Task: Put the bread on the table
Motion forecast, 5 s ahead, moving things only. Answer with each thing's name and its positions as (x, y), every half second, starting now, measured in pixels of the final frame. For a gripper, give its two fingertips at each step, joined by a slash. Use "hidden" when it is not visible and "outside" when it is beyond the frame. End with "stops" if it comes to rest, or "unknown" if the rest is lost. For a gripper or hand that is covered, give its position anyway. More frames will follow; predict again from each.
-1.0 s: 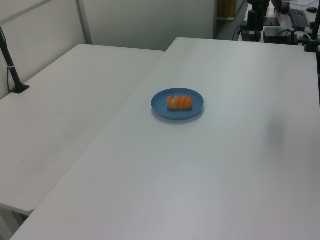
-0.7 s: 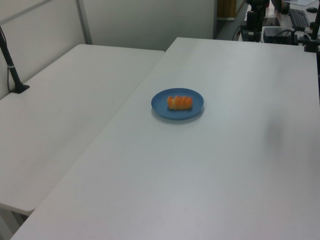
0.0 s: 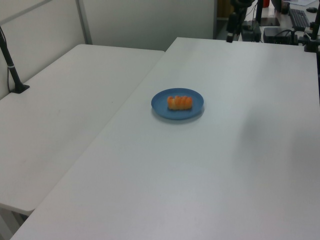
orange bread loaf: (179, 103) (179, 103) (179, 103) (179, 103) (178, 103) (175, 97) (165, 109) (162, 128) (165, 139) stops
gripper: (235, 34)/(228, 42) (206, 51)/(200, 60) (190, 76)/(184, 87) (184, 93)/(179, 104) (179, 99)/(176, 105) (175, 96)/(174, 99) (165, 103)/(163, 107) (163, 126)/(160, 131) (168, 135)/(161, 144) (178, 115)/(167, 129) (209, 69)/(202, 83)

